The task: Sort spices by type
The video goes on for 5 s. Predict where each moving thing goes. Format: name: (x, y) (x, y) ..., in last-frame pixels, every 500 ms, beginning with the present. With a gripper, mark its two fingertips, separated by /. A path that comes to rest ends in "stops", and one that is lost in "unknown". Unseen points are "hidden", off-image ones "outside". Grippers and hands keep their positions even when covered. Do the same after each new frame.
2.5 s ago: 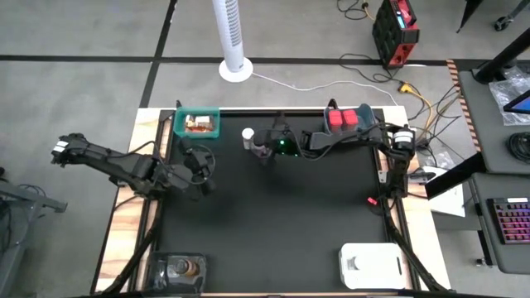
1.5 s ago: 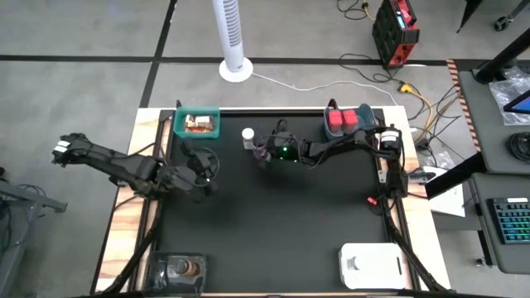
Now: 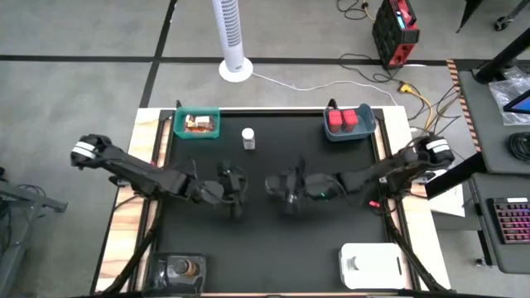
purple-labeled spice bottle: (273, 185) (277, 204) (279, 211) (278, 212) (274, 213) (270, 214) (273, 213) (285, 209) stops
left gripper: (235, 213)/(221, 175) (260, 221)/(254, 189) (270, 224)/(268, 194) (272, 225)/(270, 196) (273, 225)/(271, 199) (274, 226)/(272, 202) (273, 225)/(270, 202) (272, 223)/(263, 199) (281, 224)/(275, 201) (287, 219)/(282, 204) (283, 218)/(279, 203)
right gripper: (271, 194)/(273, 177) (274, 212)/(278, 196) (275, 219)/(279, 203) (275, 220)/(278, 204) (272, 221)/(274, 205) (268, 223)/(271, 206) (270, 222)/(273, 206) (280, 217)/(286, 202) (280, 217)/(286, 202) (280, 219)/(286, 202) (278, 223)/(291, 196)

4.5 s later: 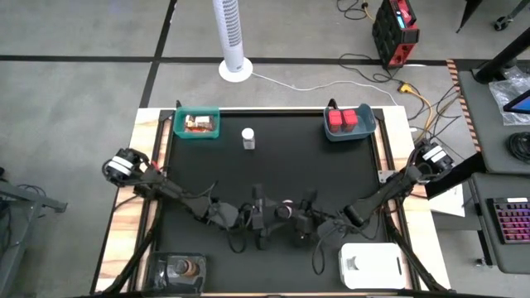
purple-labeled spice bottle: (284, 210) (281, 209) (261, 230) (218, 266) (199, 282) (195, 286) (181, 278) (174, 271) (176, 269) (181, 251) (183, 225)
left gripper: (287, 219)/(282, 204) (283, 218)/(279, 203) (266, 236)/(259, 221) (222, 273)/(218, 257) (202, 290)/(199, 274) (197, 295)/(196, 278) (185, 285)/(182, 269) (178, 279)/(174, 263) (180, 276)/(176, 260) (184, 259)/(180, 243) (186, 233)/(183, 217)
right gripper: (280, 219)/(286, 202) (278, 223)/(291, 196) (287, 220)/(301, 196) stops

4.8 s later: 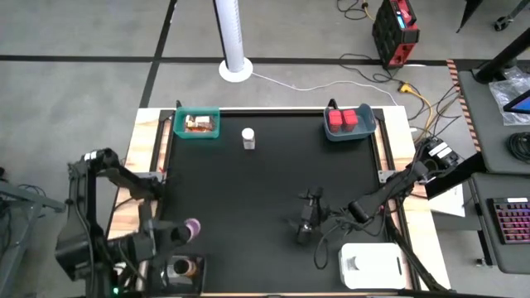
purple-labeled spice bottle: (185, 231) (180, 216) (175, 218) (171, 220) (163, 223) (160, 235) (157, 251) (161, 251) (164, 253) (157, 260) (161, 257)
orange-brown spice bottle with black cap: (187, 267) (187, 267) (187, 267) (187, 267) (187, 267) (187, 267) (187, 267) (186, 265) (186, 261) (187, 257) (187, 257)
left gripper: (188, 239)/(184, 223) (182, 224)/(181, 208) (177, 226)/(177, 210) (172, 228)/(173, 212) (162, 232)/(166, 215) (157, 243)/(163, 228) (152, 260)/(162, 245) (157, 260)/(166, 245) (160, 262)/(168, 248) (154, 269)/(162, 255) (157, 267)/(165, 252)
right gripper: (286, 220)/(296, 196) (286, 220)/(296, 196) (289, 224)/(299, 200) (293, 228)/(301, 203) (292, 230)/(301, 204) (287, 229)/(292, 204) (283, 228)/(287, 201) stops

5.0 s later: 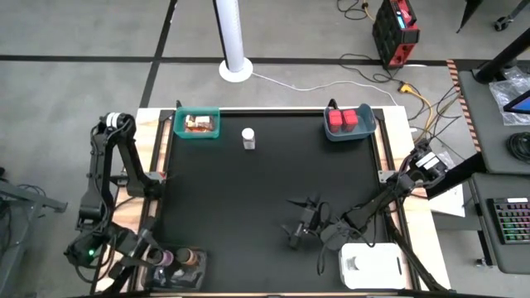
purple-labeled spice bottle: (161, 257) (168, 247) (167, 248) (165, 249) (161, 249) (160, 246) (167, 244) stops
left gripper: (157, 267)/(165, 252) (164, 256)/(171, 241) (162, 257)/(170, 242) (161, 258)/(168, 243) (158, 258)/(165, 243) (157, 255)/(165, 240) (163, 253)/(171, 238) stops
right gripper: (281, 226)/(286, 200) (280, 224)/(285, 199) (269, 226)/(275, 200) (259, 228)/(264, 202) (253, 228)/(258, 203) stops

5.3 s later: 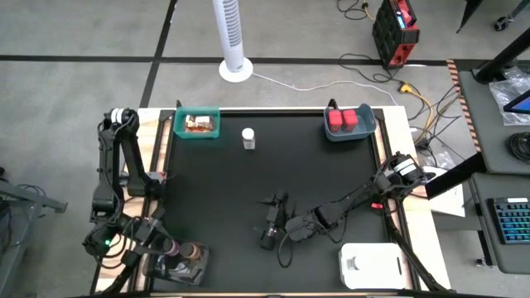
purple-labeled spice bottle: (168, 246) (171, 250) (185, 265) (185, 265) (185, 265) (185, 265) (185, 265) (185, 265) (187, 263) (189, 258) (190, 257)
orange-brown spice bottle with black cap: (190, 251) (190, 251) (192, 252) (192, 252) (192, 252) (192, 252) (192, 252) (193, 251) (195, 249) (196, 243) (197, 240)
clear gray plastic bin: (177, 262) (177, 262) (177, 262) (177, 262) (177, 262) (177, 262) (177, 262) (178, 262) (179, 260) (181, 255) (182, 252)
left gripper: (164, 254)/(173, 240) (164, 256)/(176, 239) (162, 257)/(178, 240) (163, 257)/(176, 237) (169, 274)/(176, 241) (190, 282)/(187, 249) (207, 283)/(193, 252) (209, 282)/(193, 252) (208, 277)/(190, 250) (207, 266)/(188, 245) (206, 260)/(188, 243)
right gripper: (253, 227)/(257, 202) (253, 227)/(257, 202) (253, 227)/(257, 202) (250, 229)/(255, 203) (258, 229)/(266, 204) (269, 227)/(277, 202) (272, 231)/(279, 207) stops

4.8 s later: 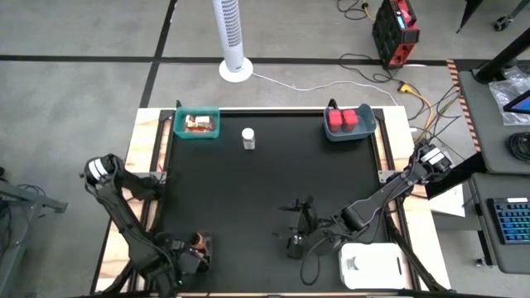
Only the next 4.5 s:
purple-labeled spice bottle: (190, 257) (190, 257) (191, 256) (192, 256) (194, 256) (198, 255) (201, 248) (205, 245) (209, 239) (211, 236)
left gripper: (207, 261)/(187, 243) (205, 258)/(190, 243) (199, 262)/(193, 248) (199, 262)/(193, 248) (197, 264)/(195, 248) (197, 263)/(197, 247) (201, 257)/(195, 243) (205, 253)/(196, 239) (208, 249)/(200, 233) (210, 246)/(203, 229)
right gripper: (272, 233)/(278, 208) (272, 233)/(278, 208) (272, 233)/(278, 208) (272, 233)/(278, 208) (272, 233)/(279, 208) (262, 237)/(267, 210) (236, 247)/(238, 216) (217, 252)/(218, 220) (214, 251)/(213, 222) (213, 251)/(210, 223)

